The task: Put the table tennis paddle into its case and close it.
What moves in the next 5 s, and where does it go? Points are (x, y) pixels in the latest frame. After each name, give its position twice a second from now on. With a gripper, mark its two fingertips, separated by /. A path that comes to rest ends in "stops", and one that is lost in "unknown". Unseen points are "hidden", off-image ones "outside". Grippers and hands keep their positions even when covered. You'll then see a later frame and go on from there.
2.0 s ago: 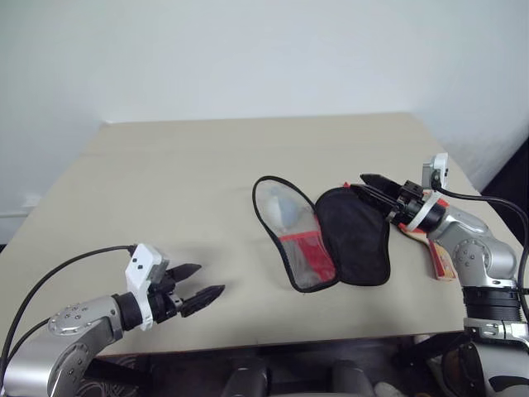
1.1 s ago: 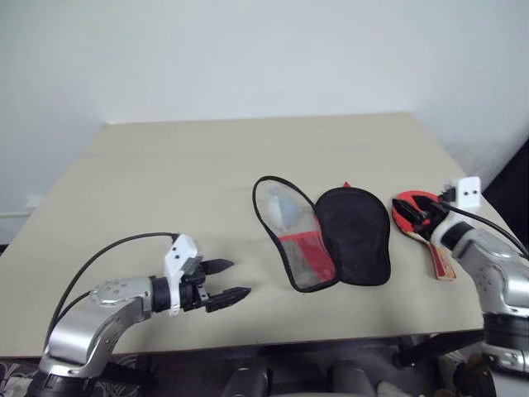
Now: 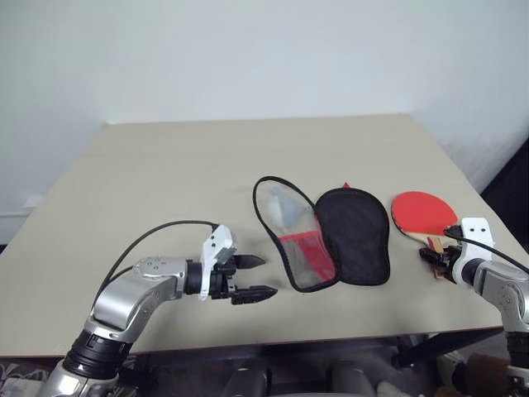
red table tennis paddle: (427, 225) (441, 222) (365, 206) (354, 214) (348, 219) stops
red and black paddle case: (323, 234) (323, 234) (319, 234) (316, 234) (315, 234) (317, 234) (325, 231) (350, 222) (352, 227) (351, 231) (350, 233)
left gripper: (278, 290)/(266, 261) (272, 295)/(262, 267) (274, 294)/(265, 266) (275, 293)/(266, 265) (276, 291)/(267, 262) (281, 282)/(272, 252) (311, 269)/(298, 240) (368, 248)/(349, 220) (386, 246)/(369, 226) (357, 251)/(347, 242) (346, 247)/(340, 248)
right gripper: (419, 251)/(443, 247) (436, 246)/(454, 242) (369, 238)/(386, 231) (358, 246)/(375, 239) (351, 248)/(371, 239) (353, 229)/(381, 215) (368, 195)/(401, 186) (395, 167)/(430, 170) (418, 165)/(456, 169) (419, 171)/(454, 171) (421, 175)/(455, 173)

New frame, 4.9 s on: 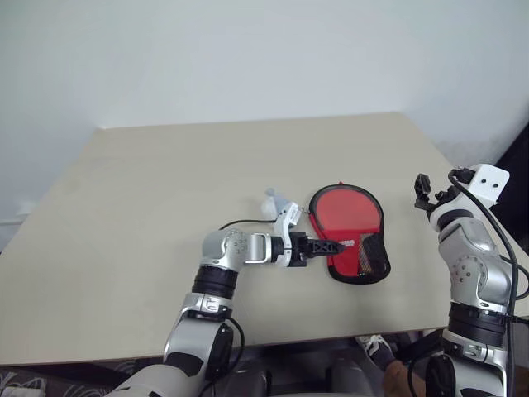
red table tennis paddle: (350, 222) (350, 222) (355, 223) (355, 223) (355, 233) (347, 267) (343, 276) stops
red and black paddle case: (350, 233) (350, 233) (356, 235) (356, 235) (359, 245) (347, 280) (341, 289) stops
blue and white plush keychain: (277, 207) (277, 207) (284, 207) (284, 210) (280, 211) (289, 216) (292, 217) stops
left gripper: (345, 247)/(339, 247) (352, 248)/(343, 249) (361, 247)/(346, 251) (355, 253)/(348, 257) (354, 269)/(348, 271) (325, 304)/(320, 304) (315, 312)/(309, 314) (299, 288)/(293, 286) (325, 285)/(314, 265) (343, 292)/(332, 259) (340, 290)/(330, 256)
right gripper: (420, 175)/(454, 172) (426, 179)/(459, 175) (428, 182)/(461, 177) (434, 184)/(466, 178) (434, 188)/(463, 182) (433, 194)/(462, 188) (431, 195)/(460, 189) (421, 186)/(455, 186) (403, 176)/(439, 181) (343, 184)/(371, 184) (289, 209)/(310, 203)

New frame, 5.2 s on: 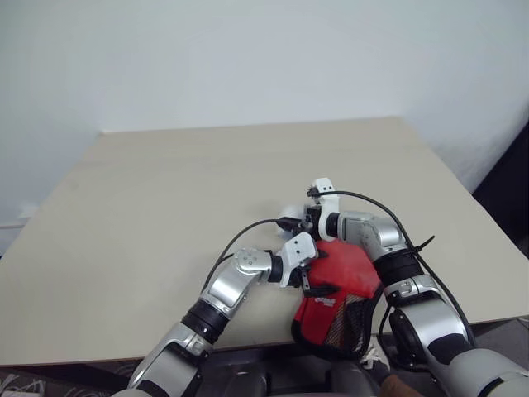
red table tennis paddle: (344, 277) (344, 277) (344, 277) (350, 278) (353, 279) (353, 279) (356, 283) (360, 292) (355, 293) (345, 289) (345, 289)
red and black paddle case: (342, 290) (342, 290) (342, 290) (347, 292) (350, 293) (350, 293) (351, 298) (354, 305) (349, 306) (340, 300) (340, 300)
blue and white plush keychain: (293, 218) (293, 209) (352, 194) (415, 225) (435, 258) (425, 296) (403, 342) (396, 366) (369, 363) (328, 314) (335, 325)
left gripper: (340, 289)/(329, 255) (341, 288)/(329, 254) (343, 285)/(331, 252) (349, 286)/(337, 253) (351, 288)/(340, 254) (351, 289)/(340, 255) (352, 292)/(342, 257) (355, 296)/(346, 262) (348, 287)/(337, 255) (331, 233)/(313, 217) (341, 260)/(328, 235)
right gripper: (276, 222)/(295, 213) (286, 210)/(303, 202) (344, 193)/(359, 186) (412, 222)/(427, 219) (431, 256)/(447, 254) (414, 293)/(432, 293) (392, 342)/(411, 340) (385, 370)/(404, 364) (361, 371)/(381, 360) (321, 316)/(341, 306) (327, 328)/(346, 316)

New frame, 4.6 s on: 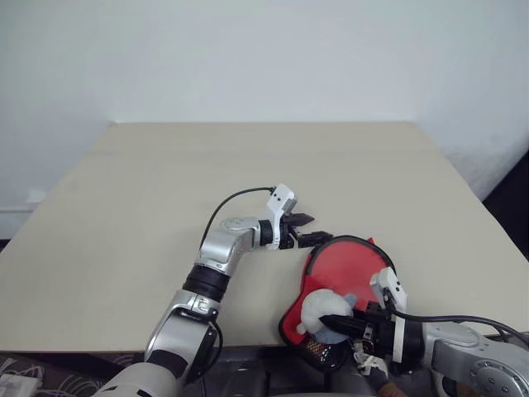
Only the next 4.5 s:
red table tennis paddle: (345, 289) (345, 289) (345, 289) (345, 289) (343, 288) (336, 288) (336, 288) (336, 288) (332, 287) (330, 286)
red and black paddle case: (340, 300) (340, 300) (340, 300) (340, 300) (337, 300) (328, 299) (328, 299) (328, 299) (325, 298) (322, 297)
blue and white plush keychain: (326, 316) (337, 327) (340, 345) (334, 366) (323, 369) (300, 310) (301, 303) (305, 300) (304, 304) (303, 307)
left gripper: (333, 236)/(315, 218) (343, 266)/(331, 239) (348, 284)/(340, 252) (343, 285)/(333, 252) (337, 285)/(327, 254) (331, 271)/(319, 245) (317, 221)/(300, 208) (314, 232)/(298, 217) (277, 243)/(263, 224) (232, 270)/(221, 246)
right gripper: (319, 318)/(339, 308) (329, 331)/(348, 319) (334, 350)/(352, 336) (333, 374)/(349, 358) (324, 377)/(341, 361) (293, 312)/(314, 302) (293, 302)/(314, 291) (297, 279)/(312, 265) (335, 242)/(351, 231) (370, 216)/(385, 203)

